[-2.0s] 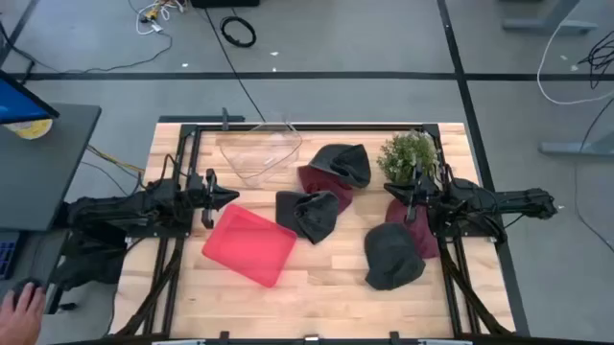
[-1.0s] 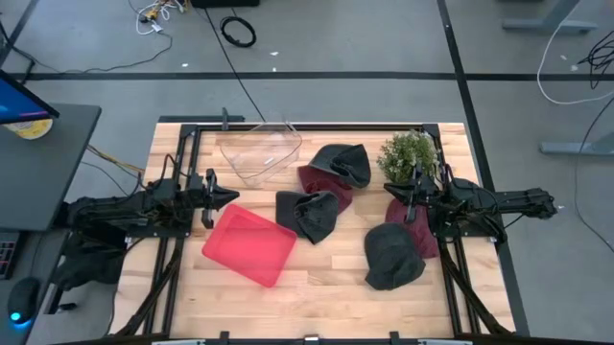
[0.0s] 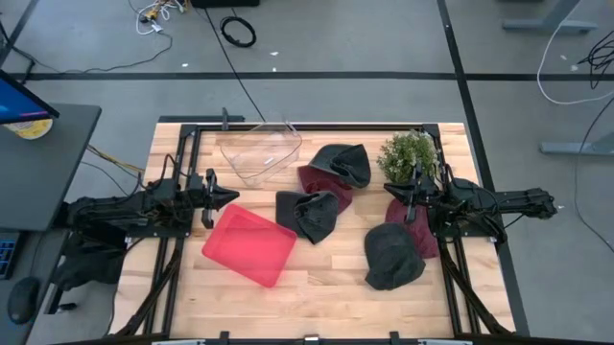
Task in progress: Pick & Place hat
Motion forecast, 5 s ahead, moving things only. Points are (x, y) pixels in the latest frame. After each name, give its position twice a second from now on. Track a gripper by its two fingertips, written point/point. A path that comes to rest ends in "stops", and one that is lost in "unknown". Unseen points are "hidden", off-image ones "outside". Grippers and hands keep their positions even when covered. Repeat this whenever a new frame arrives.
robot's left gripper: (239, 194)/(239, 195) (239, 194)/(239, 195) (238, 187)/(238, 188) (230, 176)/(230, 177) (213, 151)/(213, 151) (206, 96)/(206, 97) (230, 105)/(231, 106) (241, 114)/(242, 114) (246, 120)/(246, 121) stops
robot's right gripper: (383, 187)/(383, 185) (383, 186)/(384, 184) (385, 183)/(385, 181) (401, 169)/(401, 167) (426, 147)/(426, 146) (426, 122)/(429, 115) (388, 158)/(394, 145) (352, 176)/(356, 161) (350, 188)/(354, 176) (351, 182)/(355, 170) (350, 187)/(356, 178)

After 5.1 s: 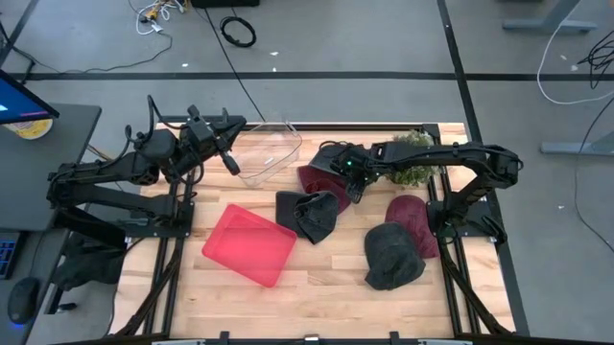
dark gray cap: (342, 164) (343, 167) (341, 152) (333, 162) (330, 172) (329, 179) (329, 185) (319, 180) (313, 177) (311, 169) (308, 113)
robot's left gripper: (246, 120)/(246, 121) (246, 120)/(246, 121) (244, 118)/(248, 123) (255, 124)/(259, 137) (285, 149)/(281, 159) (300, 158)/(290, 168) (300, 160)/(291, 169) (301, 170)/(292, 179) (297, 169)/(296, 170) (296, 161)/(296, 162) (296, 115)/(296, 115)
robot's right gripper: (350, 187)/(355, 178) (351, 179)/(351, 178) (348, 153)/(348, 153) (339, 163)/(339, 163) (344, 174)/(344, 174) (343, 180)/(343, 180) (342, 177)/(342, 177) (329, 166)/(329, 166) (329, 160)/(327, 157) (373, 147)/(362, 134) (366, 141)/(365, 130)

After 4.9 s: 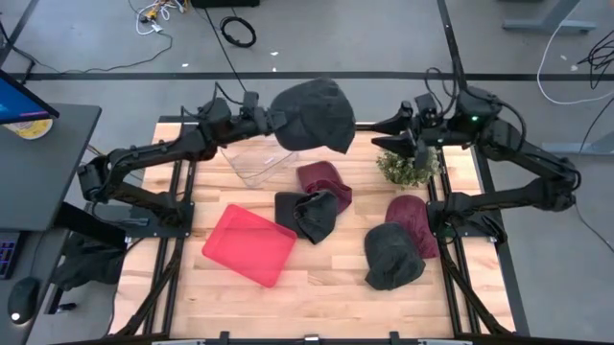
dark gray cap: (313, 115) (276, 103) (248, 114) (255, 137) (268, 135) (272, 153) (281, 150) stops
clear plastic container: (261, 153) (261, 153) (261, 153) (261, 153) (261, 153) (264, 155) (271, 157) stops
robot's left gripper: (297, 115)/(297, 115) (265, 105)/(265, 105) (241, 110)/(241, 110) (247, 125)/(248, 125) (260, 130)/(260, 130) (269, 151)/(269, 151) (274, 142)/(274, 141) (272, 133)/(275, 132) (278, 132)/(286, 129) (283, 144)/(290, 143) (288, 144)/(293, 143)
robot's right gripper: (370, 140)/(368, 129) (346, 154)/(347, 146) (337, 148)/(337, 140) (328, 155)/(328, 147) stops

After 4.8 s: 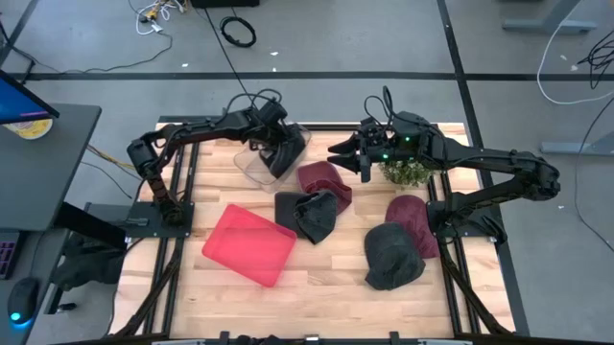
dark gray cap: (307, 215) (307, 215) (307, 215) (307, 215) (307, 215) (307, 215) (307, 215) (307, 215) (310, 209) (324, 179) (341, 149)
robot's left gripper: (284, 143)/(289, 142) (288, 142)/(295, 142) (279, 140)/(288, 141) (265, 112)/(273, 114) (271, 122)/(277, 131) (279, 135)/(281, 149) (279, 138)/(281, 151) (280, 140)/(281, 154) (279, 142)/(280, 155) (279, 137)/(281, 151) (282, 125)/(284, 140)
robot's right gripper: (328, 159)/(329, 150) (328, 160)/(329, 151) (328, 162)/(329, 151) (334, 158)/(334, 149) (361, 141)/(365, 133) (384, 176)/(391, 168) (341, 194)/(347, 183) (325, 200)/(332, 187) (324, 196)/(325, 195) (332, 167)/(332, 167) (356, 132)/(356, 132)

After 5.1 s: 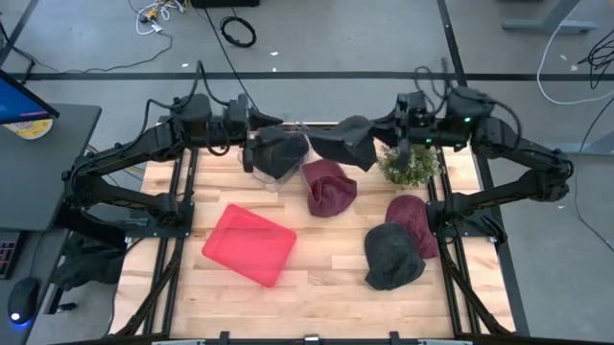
dark gray cap: (344, 143) (344, 133) (337, 134) (335, 133) (324, 132) (307, 130) (291, 127) (285, 129) (286, 132) (295, 130) (285, 136)
robot's left gripper: (283, 122)/(285, 137) (284, 113)/(284, 134) (301, 112)/(300, 139) (303, 127)/(303, 133) (293, 123)/(293, 124) (270, 108)/(270, 109) (271, 111)/(271, 111) (270, 118)/(269, 118) (277, 117)/(277, 118) (281, 121)/(281, 122) (267, 124)/(266, 125)
robot's right gripper: (360, 126)/(360, 126) (370, 113)/(370, 113) (361, 114)/(361, 114) (358, 111)/(358, 110) (366, 125)/(358, 109) (381, 125)/(370, 106) (366, 130)/(360, 114) (362, 132)/(358, 118) (361, 134)/(357, 120) (355, 120)/(359, 114) (346, 126)/(347, 122)

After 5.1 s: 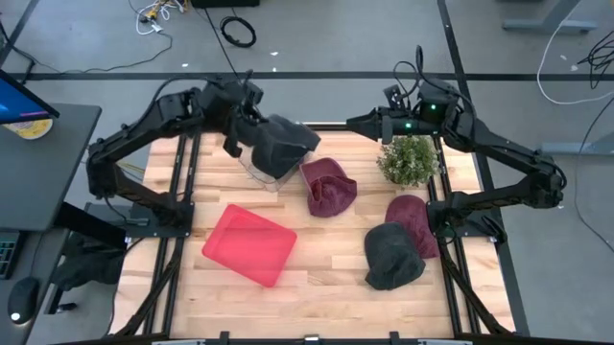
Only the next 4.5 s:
dark gray cap: (279, 152) (279, 152) (279, 152) (279, 152) (279, 152) (279, 153) (288, 153) stops
dark gray cap: (282, 137) (282, 133) (281, 130) (279, 132) (273, 143) (269, 152) (276, 156) stops
robot's left gripper: (268, 123)/(268, 123) (273, 120)/(272, 121) (278, 120)/(278, 120) (275, 123)/(275, 123) (267, 129)/(267, 130) (270, 147)/(270, 148) (286, 150)/(286, 150) (279, 153)/(278, 154) (278, 135)/(269, 146) (265, 103)/(258, 119)

